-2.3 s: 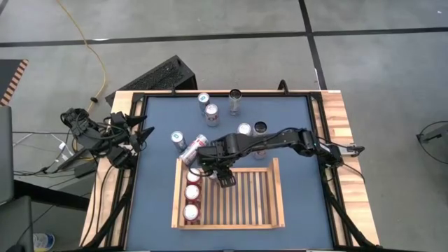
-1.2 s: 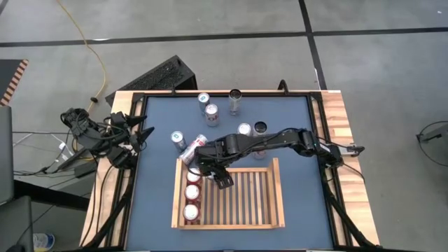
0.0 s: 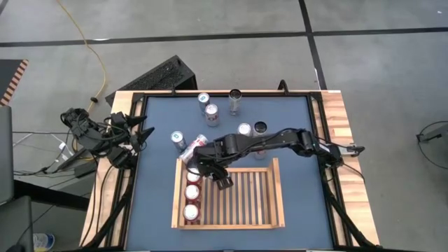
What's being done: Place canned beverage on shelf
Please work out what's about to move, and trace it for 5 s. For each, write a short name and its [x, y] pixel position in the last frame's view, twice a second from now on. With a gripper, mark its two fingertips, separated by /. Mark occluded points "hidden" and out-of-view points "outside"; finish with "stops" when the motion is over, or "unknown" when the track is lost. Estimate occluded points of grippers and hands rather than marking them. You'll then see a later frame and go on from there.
robot's left gripper: [148, 116]/[155, 128] [148, 116]/[155, 128] [148, 116]/[155, 128] [148, 116]/[155, 128] [148, 116]/[155, 128] [148, 116]/[155, 128] [152, 120]/[158, 134] [157, 118]/[166, 132] [170, 121]/[176, 136] [177, 124]/[183, 139] [175, 128]/[182, 141]
robot's right gripper: [213, 177]/[210, 169] [209, 178]/[206, 170] [210, 176]/[208, 168] [211, 177]/[208, 166] [212, 178]/[208, 166] [212, 178]/[207, 163] [215, 160]/[211, 145] [216, 138]/[215, 122] [218, 136]/[216, 121] stops

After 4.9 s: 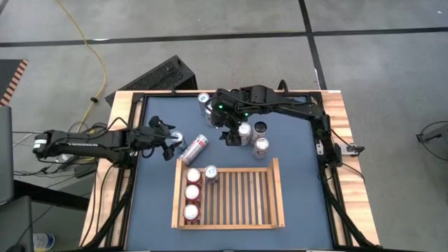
slim silver-blue can: [179, 141] [179, 140] [180, 137] [186, 145] [197, 172] [206, 189] [210, 190] stops
robot's left gripper: [176, 128]/[182, 142] [177, 130]/[181, 139] [177, 119]/[180, 130] [182, 137]/[178, 151] [201, 167]/[193, 178] [217, 186]/[207, 195] [215, 190]/[204, 197] [217, 191]/[206, 198] [219, 192]/[207, 198] [220, 193]/[208, 200] [220, 189]/[208, 195]
robot's right gripper: [220, 138]/[219, 123] [221, 138]/[219, 123] [225, 141]/[222, 126] [235, 149]/[230, 133] [242, 171]/[235, 153] [245, 181]/[238, 162] [246, 184]/[238, 165] stops

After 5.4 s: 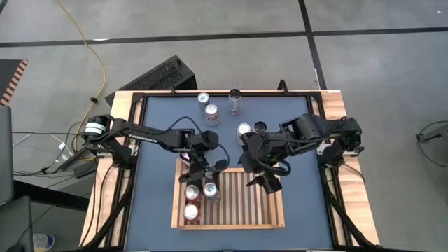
robot's left gripper: [218, 190]/[206, 195] [219, 190]/[206, 194] [221, 189]/[209, 193] [221, 186]/[209, 190] [220, 186]/[208, 190] [220, 186]/[208, 190] [219, 186]/[207, 190] [220, 186]/[208, 190] [222, 185]/[209, 190] [223, 182]/[209, 188] [221, 178]/[207, 184]
robot's right gripper: [247, 184]/[239, 166] [246, 182]/[238, 164] [247, 182]/[239, 164] [247, 182]/[239, 164] [247, 182]/[239, 164] [247, 182]/[239, 164] [246, 183]/[239, 164] [246, 183]/[239, 164] [246, 183]/[239, 164] [249, 182]/[241, 164] [253, 166]/[251, 148]

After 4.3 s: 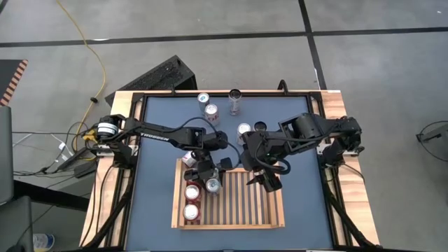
robot's left gripper: [222, 185]/[208, 191] [222, 180]/[208, 186] [206, 169]/[191, 181] [170, 170]/[158, 188] [173, 169]/[163, 188] [169, 177]/[159, 197] [166, 181]/[155, 201] [166, 181]/[155, 201] [166, 181]/[155, 201] [166, 181]/[155, 201] [170, 169]/[162, 190]
robot's right gripper: [247, 182]/[240, 164] [251, 177]/[245, 159] [249, 182]/[248, 164] [231, 194]/[232, 179] [221, 198]/[223, 184] [217, 199]/[220, 185] [213, 194]/[217, 181] [213, 192]/[218, 180] [213, 197]/[218, 184] [216, 194]/[222, 181] [218, 179]/[224, 165]

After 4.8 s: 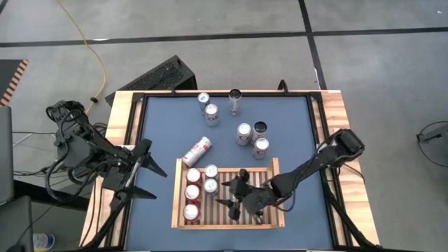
robot's left gripper: [168, 176]/[158, 196] [176, 146]/[174, 166] [191, 88]/[193, 104] [202, 81]/[203, 94] [206, 86]/[207, 97] [206, 90]/[207, 101] [207, 92]/[208, 103] [206, 94]/[208, 102] [208, 97]/[209, 101] [205, 91]/[207, 101] [192, 84]/[195, 95]
robot's right gripper: [217, 197]/[222, 183] [222, 136]/[231, 124] [227, 131]/[234, 119] [230, 135]/[237, 122] [230, 138]/[236, 125] [231, 139]/[238, 126] [232, 141]/[238, 128] [232, 141]/[238, 128] [232, 141]/[238, 128] [232, 141]/[238, 128] [227, 115]/[235, 103]

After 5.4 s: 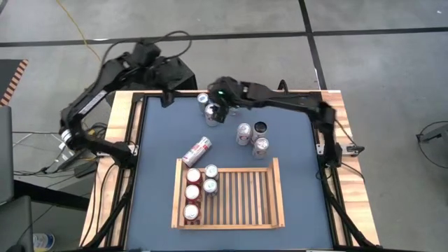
slim silver-blue can: [204, 104] [204, 104] [204, 104] [204, 103] [204, 103] [208, 106] [212, 108] hidden hidden hidden hidden
robot's left gripper: [178, 81]/[182, 94] [161, 85]/[164, 100] [157, 89]/[161, 104] stops
robot's right gripper: [211, 107]/[216, 95] [202, 104]/[207, 89] [199, 101]/[205, 87] [200, 101]/[206, 88] [203, 99]/[206, 94] [201, 97]/[204, 92] [211, 86]/[216, 81] [233, 111]/[240, 107] [231, 152]/[238, 147] [239, 170]/[246, 166] [241, 163]/[248, 159]

